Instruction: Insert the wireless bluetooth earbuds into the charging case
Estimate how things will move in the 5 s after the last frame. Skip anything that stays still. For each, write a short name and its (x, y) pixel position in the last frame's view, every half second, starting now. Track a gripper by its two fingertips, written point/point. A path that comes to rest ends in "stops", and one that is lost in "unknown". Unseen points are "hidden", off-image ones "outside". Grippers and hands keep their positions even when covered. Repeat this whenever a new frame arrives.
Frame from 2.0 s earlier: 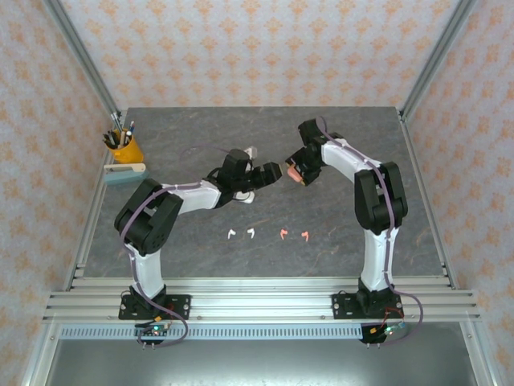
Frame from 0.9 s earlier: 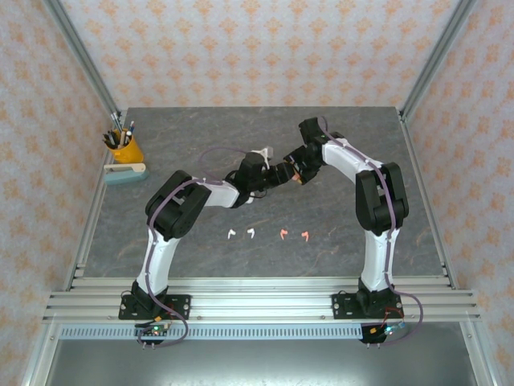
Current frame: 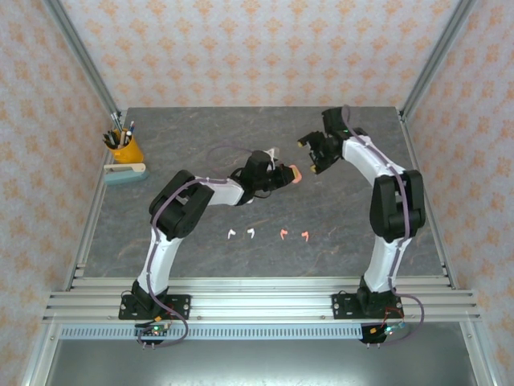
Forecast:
pink charging case: (295, 174) (276, 158) (276, 170) (274, 165) (272, 161) (271, 150) (273, 151) (276, 148) stops
robot's left gripper: (293, 174)/(294, 174) (275, 159)/(277, 159) (275, 170)/(277, 170) (271, 166)/(273, 166) (271, 163)/(273, 163) (270, 150)/(271, 150) (271, 154)/(273, 154) (274, 149)/(276, 149) stops
robot's right gripper: (301, 148)/(311, 166) (297, 146)/(306, 160) (277, 153)/(286, 164) (278, 156)/(288, 165) (278, 160)/(287, 169) (290, 165)/(298, 176) (293, 154)/(300, 161) (287, 155)/(291, 160) (282, 150)/(286, 155) (280, 152)/(283, 156) (281, 152)/(281, 152)

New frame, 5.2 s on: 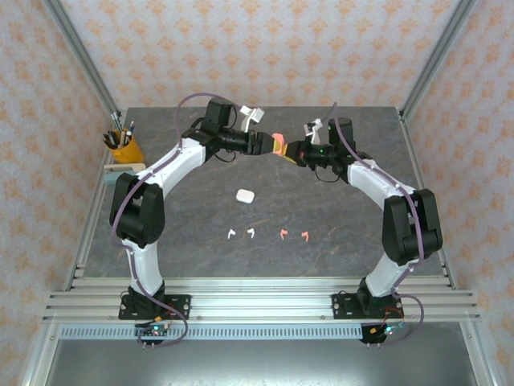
pink charging case: (278, 144) (275, 144) (269, 158) (266, 169) (264, 171) (263, 170) (263, 170) (263, 170) (259, 166) (247, 156) (230, 138)
robot's left gripper: (272, 147)/(279, 147) (252, 137)/(265, 138) (250, 161)/(261, 161) (254, 174)/(260, 173) (259, 180)/(262, 178) (261, 180)/(263, 179) (261, 179)/(263, 178) (263, 179)/(264, 178) (263, 180)/(264, 180) (248, 167)/(251, 168) (233, 138)/(238, 140)
robot's right gripper: (281, 153)/(281, 153) (283, 148)/(283, 148) (280, 163)/(280, 163) (273, 173)/(273, 173) (272, 173)/(272, 173) (269, 173)/(270, 173) (269, 173)/(270, 173) (270, 173)/(270, 173) (272, 162)/(281, 160) (296, 153)/(308, 154) (308, 172)/(320, 176)

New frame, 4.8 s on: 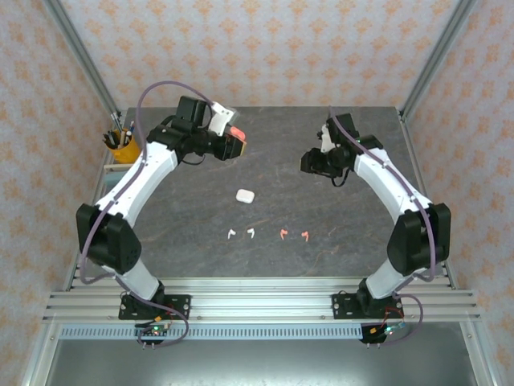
pink charging case: (236, 138) (222, 138) (214, 153) (216, 160) (219, 163) (223, 163) (224, 163) (224, 163) (224, 163) (225, 161) (227, 158)
robot's left gripper: (239, 146)/(243, 148) (222, 141)/(228, 143) (216, 155)/(222, 157) (217, 162)/(222, 165) (225, 166)/(230, 169) (226, 165)/(231, 169) (227, 165)/(232, 168) stops
robot's right gripper: (304, 168)/(316, 171) (297, 191)/(310, 195) (280, 216)/(293, 219) (278, 224)/(293, 227) (278, 227)/(291, 230) (278, 229)/(291, 231) (278, 229)/(290, 232) (279, 230)/(290, 232) (282, 231)/(289, 233) (282, 228)/(288, 229) (285, 225)/(292, 226)

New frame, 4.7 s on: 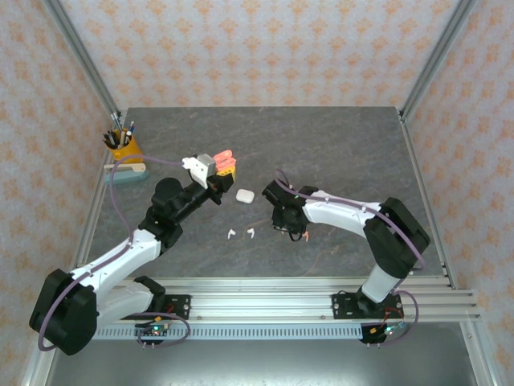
pink charging case: (225, 161) (228, 157) (232, 153) (238, 137) (244, 117) (246, 113) stops
robot's left gripper: (229, 163)/(234, 167) (229, 161)/(235, 165) (232, 156)/(238, 160) (247, 145)/(252, 150) (248, 116)/(255, 121) (251, 113)/(257, 117) stops
robot's right gripper: (282, 225)/(288, 227) (286, 216)/(292, 217) (285, 165)/(292, 166) (281, 113)/(289, 114) (273, 99)/(280, 99) (256, 102)/(262, 102) (249, 104)/(254, 104) (245, 105)/(250, 105) (245, 106)/(249, 106) (245, 110)/(250, 109) (244, 114)/(252, 113)

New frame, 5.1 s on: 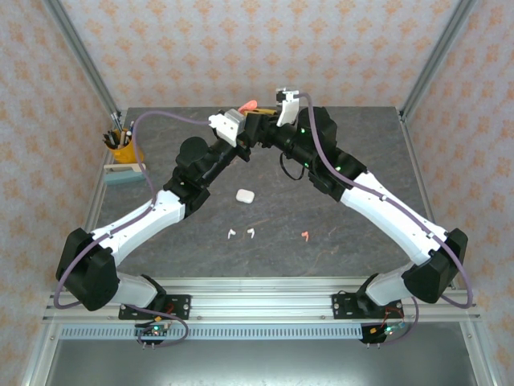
pink charging case: (248, 113) (247, 113) (246, 115) (244, 121) (242, 127) stops
first pink earbud: hidden hidden (244, 121) (242, 126) (241, 132) stops
robot's left gripper: (253, 115)/(259, 119) (253, 115)/(259, 119) (251, 117)/(257, 121) (247, 130)/(253, 134) stops
robot's right gripper: (245, 114)/(253, 113) (245, 110)/(259, 110) (257, 101)/(274, 104) (292, 143)/(311, 150) (299, 213)/(316, 215) (296, 229)/(311, 228) (301, 234)/(314, 233) (301, 235)/(313, 233) (301, 235)/(310, 234) (302, 234)/(309, 234) (307, 229)/(313, 229)

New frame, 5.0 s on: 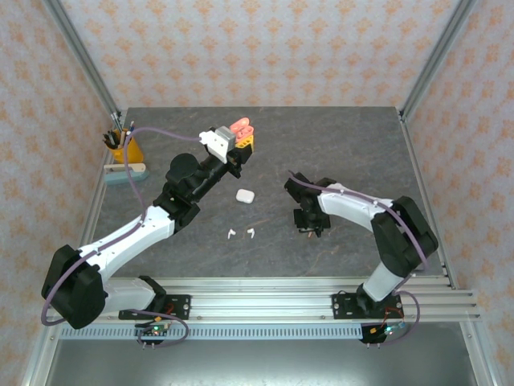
pink charging case: (242, 129) (243, 129) (246, 127) (249, 124) (252, 121) stops
first pink earbud: (240, 134) (242, 133) (244, 131) (247, 128) (249, 125) stops
robot's left gripper: (245, 132)/(251, 136) (246, 132)/(252, 136) (249, 129)/(255, 134) (255, 124)/(261, 129) (258, 122)/(264, 127) stops
robot's right gripper: (307, 229)/(313, 229) (310, 192)/(316, 192) (309, 119)/(317, 119) (283, 96)/(291, 95) (268, 102)/(275, 100) (260, 111)/(266, 108) (260, 111)/(266, 108) (259, 112)/(264, 109) (259, 115)/(265, 112) (257, 118)/(263, 114) (256, 118)/(268, 111)

